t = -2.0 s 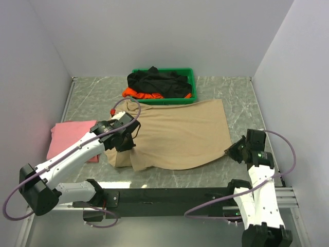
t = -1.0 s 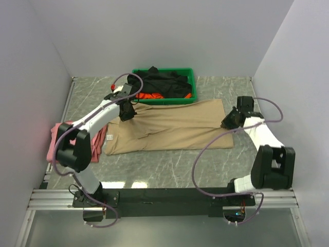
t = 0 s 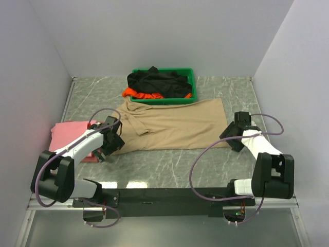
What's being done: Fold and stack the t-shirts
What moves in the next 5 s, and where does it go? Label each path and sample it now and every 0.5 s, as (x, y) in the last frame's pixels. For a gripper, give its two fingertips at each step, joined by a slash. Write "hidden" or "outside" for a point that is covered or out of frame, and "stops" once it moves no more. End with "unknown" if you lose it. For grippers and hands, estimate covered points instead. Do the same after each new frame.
tan t-shirt: (169, 127) (169, 128) (168, 137) (168, 142) (168, 145) stops
robot's left gripper: (104, 159)/(119, 149) (114, 152)/(114, 152) (112, 165)/(112, 165) (109, 170)/(109, 170) (102, 172)/(110, 154) (129, 155)/(142, 142) (140, 147)/(153, 136) (141, 129)/(156, 120) (116, 124)/(127, 114) (124, 118)/(129, 114) (128, 115)/(132, 112)
robot's right gripper: (222, 140)/(232, 148) (227, 143)/(227, 143) (230, 150)/(230, 150) (231, 156)/(231, 156) (227, 149)/(236, 163) (213, 140)/(225, 150) (213, 138)/(226, 148) (214, 138)/(227, 147) (211, 132)/(224, 141) (209, 125)/(223, 133) (208, 123)/(221, 132)

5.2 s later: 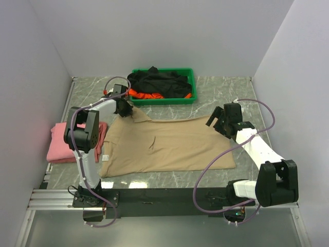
robot's left gripper: (131, 114)/(131, 113) (129, 111)/(129, 111) (124, 117)/(132, 110) (129, 113)/(133, 109) (131, 110)/(131, 110) (128, 116)/(128, 116) (128, 123)/(128, 123) (127, 125)/(127, 125) (126, 126)/(126, 126) (122, 132)/(122, 132) (121, 147)/(122, 146)
robot's right gripper: (207, 123)/(221, 132) (208, 112)/(221, 121) (206, 105)/(219, 113) (206, 106)/(219, 113) (207, 106)/(220, 114) (210, 103)/(222, 110) (215, 110)/(225, 116) (218, 114)/(222, 116) (221, 117)/(221, 117) (225, 122)/(225, 122) (226, 133)/(229, 135)

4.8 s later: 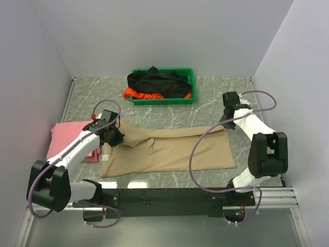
robot's left gripper: (122, 141)/(122, 141) (116, 152)/(124, 145) (122, 137)/(134, 128) (122, 139)/(134, 130) (118, 149)/(130, 138) (126, 143)/(126, 143) (124, 144)/(124, 144) (123, 138)/(123, 138) (123, 148)/(123, 148) (121, 157)/(128, 154) (107, 164)/(118, 156)
robot's right gripper: (226, 127)/(226, 127) (226, 135)/(236, 141) (198, 123)/(210, 129) (193, 128)/(205, 133) (194, 131)/(205, 136) stops

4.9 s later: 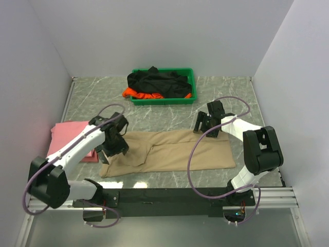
tan t-shirt: (167, 152) (167, 152) (167, 152) (167, 152) (167, 152) (167, 152) (168, 146) (166, 146) (165, 147) stops
robot's left gripper: (109, 163)/(123, 155) (116, 160)/(124, 153) (123, 156)/(123, 156) (113, 165)/(113, 165) (100, 174)/(115, 161) (116, 150)/(129, 138) (124, 135)/(137, 126) (126, 114)/(139, 106) (127, 109)/(141, 103) (159, 121)/(177, 121) (194, 182)/(203, 193)
robot's right gripper: (194, 131)/(206, 135) (194, 131)/(206, 135) (194, 131)/(206, 135) (194, 131)/(206, 135) (194, 131)/(207, 135) (196, 130)/(209, 134) (195, 134)/(208, 138) (187, 150)/(199, 154) (188, 152)/(202, 156) (207, 150)/(221, 159) (210, 153)/(220, 164)

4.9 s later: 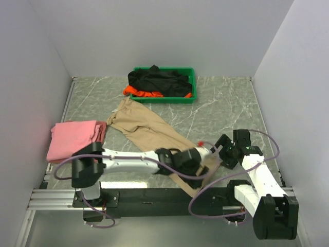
tan t-shirt: (163, 146) (163, 146) (162, 145) (159, 141) (152, 134) (148, 132) stops
robot's left gripper: (189, 174)/(200, 185) (193, 189)/(200, 198) (194, 189)/(194, 189) (185, 171)/(185, 171) (161, 152)/(161, 152) (142, 143)/(142, 143) (128, 142)/(140, 139) (127, 139)/(144, 135) (124, 139)/(141, 133) (122, 141)/(138, 134) (154, 153)/(170, 157)
robot's right gripper: (209, 152)/(220, 163) (209, 152)/(218, 161) (212, 158)/(212, 158) (205, 147)/(205, 147) (187, 129)/(187, 129) (171, 114)/(171, 114) (162, 114)/(166, 115) (162, 119)/(169, 120) (160, 131)/(161, 131) (150, 123)/(152, 123) (176, 128)/(183, 130)

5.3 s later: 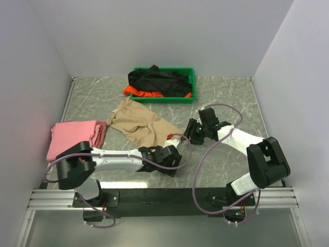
tan t-shirt: (147, 131) (147, 131) (152, 134) (159, 138) stops
robot's left gripper: (162, 165)/(175, 171) (164, 165)/(165, 166) (179, 178)/(179, 178) (184, 173)/(199, 183) (154, 140)/(167, 139) (161, 146)/(167, 146) (166, 149)/(167, 149) (160, 143)/(160, 143) (153, 147)/(154, 147) (148, 141)/(161, 140) (147, 153)/(159, 151)
robot's right gripper: (181, 139)/(188, 142) (177, 139)/(183, 142) (191, 142)/(191, 142) (198, 145)/(198, 145) stops

